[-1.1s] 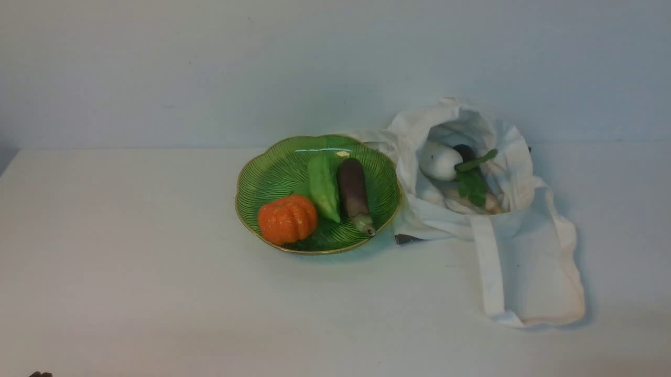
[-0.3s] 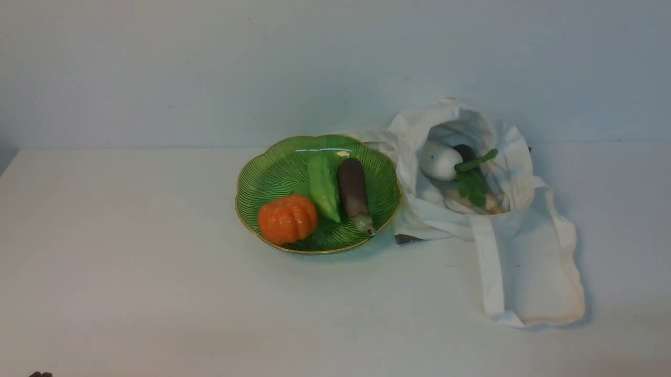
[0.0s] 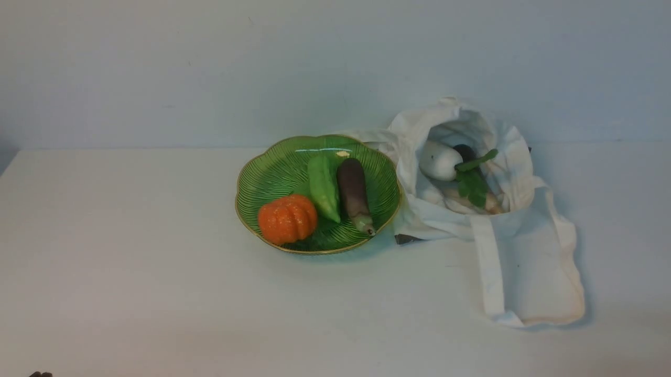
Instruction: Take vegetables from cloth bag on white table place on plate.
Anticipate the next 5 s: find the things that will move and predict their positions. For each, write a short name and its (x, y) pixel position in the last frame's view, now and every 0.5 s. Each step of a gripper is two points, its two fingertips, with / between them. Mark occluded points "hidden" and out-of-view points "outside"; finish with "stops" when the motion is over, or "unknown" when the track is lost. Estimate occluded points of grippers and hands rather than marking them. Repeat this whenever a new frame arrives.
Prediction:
white radish with green leaves: (445, 163) (445, 163) (445, 163) (445, 163) (445, 163) (455, 162) (467, 161) (478, 160) (429, 170) (376, 181) (328, 191)
white cloth bag: (468, 188) (468, 188) (468, 188) (468, 188) (468, 188) (473, 191) (478, 194) (484, 197) (486, 194) stops
dark eggplant with pale stem: (475, 177) (475, 177) (475, 177) (475, 177) (475, 177) (480, 178) (484, 180) (489, 181) (487, 182) stops
robot's right gripper: outside outside outside outside (546, 194)/(553, 194) (439, 152)/(468, 146) (431, 167)/(459, 159) (475, 166)/(498, 158) (524, 166)/(555, 160) (393, 188)/(423, 184) (319, 199)/(349, 190)

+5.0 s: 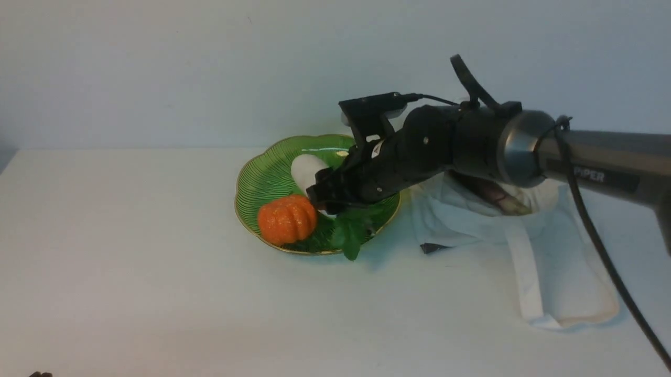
white radish with green leaves: (325, 192) (341, 211) (347, 208) stops
robot's right gripper: (318, 199)/(350, 190) (327, 140)/(367, 116) outside (654, 81)/(654, 81) (639, 261)/(639, 261) (598, 359)/(598, 359) (610, 364)/(610, 364) outside stops

